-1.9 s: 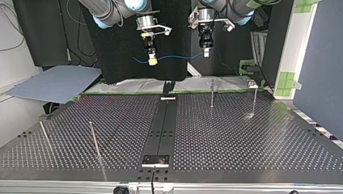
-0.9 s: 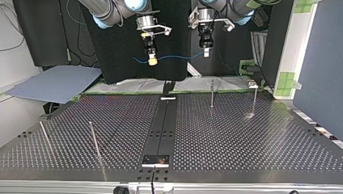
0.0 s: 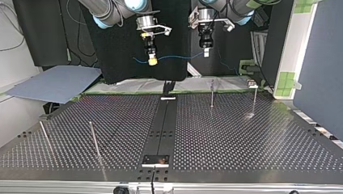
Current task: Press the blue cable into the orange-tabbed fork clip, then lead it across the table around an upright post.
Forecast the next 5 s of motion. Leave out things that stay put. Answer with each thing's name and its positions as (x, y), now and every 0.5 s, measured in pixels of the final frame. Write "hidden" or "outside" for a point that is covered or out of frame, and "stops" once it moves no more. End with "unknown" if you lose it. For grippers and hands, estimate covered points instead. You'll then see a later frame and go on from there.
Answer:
blue cable: (186, 58) (186, 58) (186, 58) (187, 57) (187, 56) (190, 56) (191, 56) (192, 61) (196, 62) (199, 66) (202, 69)
robot's left gripper: (206, 56) (206, 56) (206, 56) (207, 55) (207, 53) (207, 53) (207, 53) (207, 56) (215, 58) (220, 66) (231, 66)
robot's right gripper: (153, 62) (153, 62) (153, 62) (153, 62) (153, 62) (158, 61) (160, 59) (161, 69) (167, 73) (173, 72) (175, 73)

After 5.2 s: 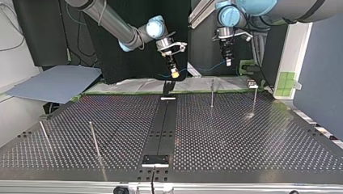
blue cable: (203, 70) (200, 70) (200, 72) (200, 77) (199, 80) (198, 81) (197, 82) (197, 82) (195, 83) (194, 85) (193, 87)
robot's left gripper: (229, 65) (222, 64) (221, 68) (218, 72) (218, 78) (218, 81) (220, 85) (222, 89) (229, 91) (228, 93) (228, 94)
robot's right gripper: (176, 75) (173, 78) (171, 81) (171, 81) (169, 83) (168, 83) (165, 85) (162, 87) (158, 90) (154, 94) (151, 96)

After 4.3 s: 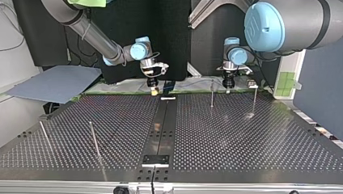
blue cable: (194, 84) (193, 86) (192, 88) (193, 90) (196, 89) (199, 89) stops
robot's left gripper: (228, 93) (228, 94) (227, 94) (228, 88) (223, 79) (222, 75) (220, 76) (218, 77) (217, 77) (218, 77) (212, 77)

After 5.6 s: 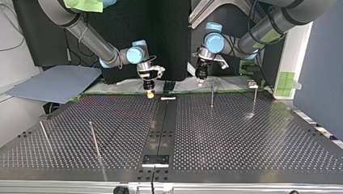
robot's left gripper: (199, 84) (198, 85) (200, 89) (200, 91) (198, 92) (200, 96) (200, 96) (203, 96) (204, 95) (203, 95) (200, 95)

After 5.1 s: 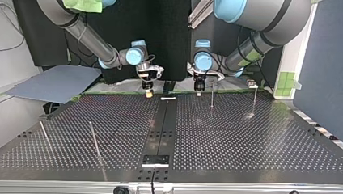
blue cable: (190, 92) (186, 95) (180, 102) (178, 112) (175, 123) (171, 138) (163, 146) (154, 149) (143, 151) (131, 152) (120, 149)
robot's left gripper: (199, 95) (193, 96) (186, 103) (186, 110) (187, 120) (185, 130) (179, 139) (171, 145) (159, 150) (146, 152) (135, 153)
robot's right gripper: (150, 94) (148, 99) (144, 106) (137, 117) (127, 127) (120, 132) (110, 135) (95, 139) (82, 140) (71, 141) (56, 142)

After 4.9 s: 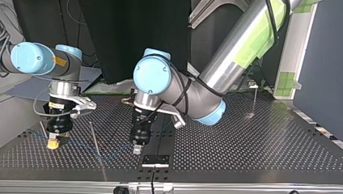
blue cable: (121, 150) (114, 147) (107, 144) (106, 142) (108, 140) (114, 133) (117, 128) (119, 128) (121, 127) stops
robot's left gripper: (137, 153) (131, 151) (123, 145) (118, 146) (122, 142) (125, 137) (128, 133) (128, 133) (131, 130) (136, 129) (138, 129)
robot's right gripper: (57, 142) (52, 138) (39, 139) (33, 138) (41, 133) (51, 125) (62, 120) (69, 115) (79, 109) (83, 102) (85, 96)

